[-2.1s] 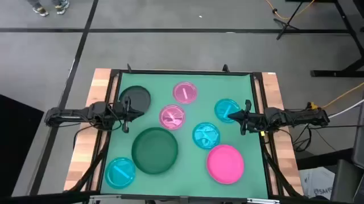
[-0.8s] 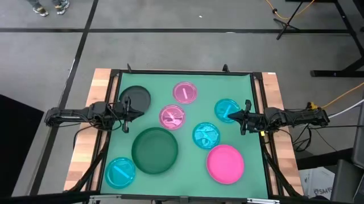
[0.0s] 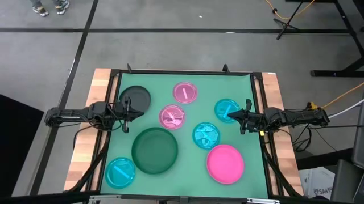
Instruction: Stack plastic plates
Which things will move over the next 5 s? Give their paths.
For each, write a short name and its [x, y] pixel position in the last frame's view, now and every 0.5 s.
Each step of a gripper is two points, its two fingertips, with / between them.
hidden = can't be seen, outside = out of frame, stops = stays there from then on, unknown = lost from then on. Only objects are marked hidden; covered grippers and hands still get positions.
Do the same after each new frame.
robot's right gripper: [228, 115]/[228, 115] [228, 116]/[228, 116] [230, 113]/[230, 111] [232, 114]/[233, 108] [236, 114]/[236, 107] [228, 115]/[228, 109] [220, 128]/[218, 122] [218, 136]/[215, 131] [224, 145]/[221, 140] [230, 146]/[228, 141] [229, 146]/[228, 141]

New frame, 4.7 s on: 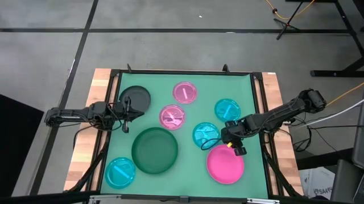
bright pink plate: [225, 164] [225, 164] [225, 164] [225, 163] [226, 161] [227, 162] [229, 165] [219, 166] [207, 165] [194, 165] [171, 150]
robot's right gripper: [230, 146]/[228, 141] [228, 146]/[227, 140] [225, 147]/[224, 142] [226, 149]/[225, 144] [226, 148]/[225, 145] [226, 148]/[225, 146] [226, 148]/[226, 147] [225, 149]/[225, 149] [212, 150]/[212, 150] [192, 147]/[192, 147] [172, 129]/[172, 129]

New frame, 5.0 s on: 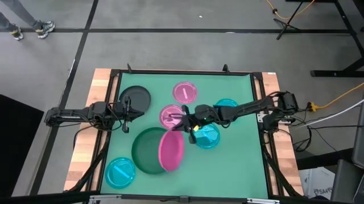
bright pink plate: [171, 150] [162, 144] [159, 143] [159, 143] [160, 144] [162, 147] [159, 146] [157, 150] stops
robot's left gripper: [144, 114]/[144, 114] [144, 114]/[144, 114] [144, 114]/[144, 114] [144, 114]/[144, 114] [144, 114]/[144, 114] [144, 114]/[144, 114] [144, 114]/[144, 114] [144, 114]/[144, 114] [144, 114]/[144, 114] [144, 112]/[144, 112] [143, 105]/[143, 106]
robot's right gripper: [172, 129]/[172, 129] [164, 125]/[164, 125] [161, 125]/[161, 125] [162, 123]/[162, 123] [162, 125]/[162, 125] [163, 129]/[163, 129] [163, 130]/[163, 128] [163, 130]/[162, 127] [163, 131]/[162, 128] [180, 122]/[179, 119] [206, 112]/[206, 109]

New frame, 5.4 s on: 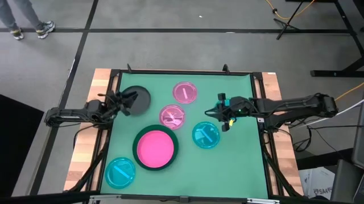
robot's left gripper: [136, 92]/[138, 94] [134, 88]/[136, 91] [136, 94]/[139, 96] [139, 107]/[142, 109] [139, 107]/[142, 110] [140, 107]/[142, 110] [142, 109]/[145, 113] [142, 110]/[145, 113] [142, 110]/[143, 112] stops

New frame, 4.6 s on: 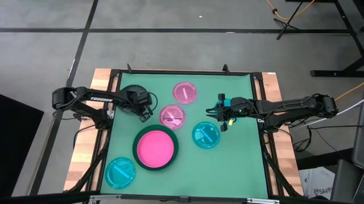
bright pink plate: [155, 148] [155, 148] [155, 148] [155, 147] [155, 145] [155, 142] [155, 140] hidden hidden hidden hidden
dark gray plate: [133, 99] [136, 101] [147, 109] [153, 117] [154, 125] [154, 134] [155, 139] stops
robot's left gripper: [142, 111]/[142, 111] [143, 111]/[143, 111] [154, 115]/[154, 115] [152, 136]/[152, 136] [152, 154]/[152, 155] [154, 156]/[154, 156] [153, 156]/[153, 157] [153, 155]/[153, 158] [153, 153]/[153, 158] [157, 148]/[157, 153] [165, 133]/[166, 137]

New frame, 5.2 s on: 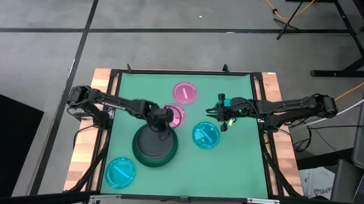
robot's left gripper: [166, 125]/[168, 128] [166, 108]/[168, 111] [163, 102]/[166, 104] [164, 105]/[166, 108] [165, 105]/[167, 108] [165, 106]/[167, 109] [166, 107]/[168, 109] [167, 107]/[167, 108] [167, 107]/[167, 107] [168, 104]/[168, 104] [169, 99]/[169, 99]

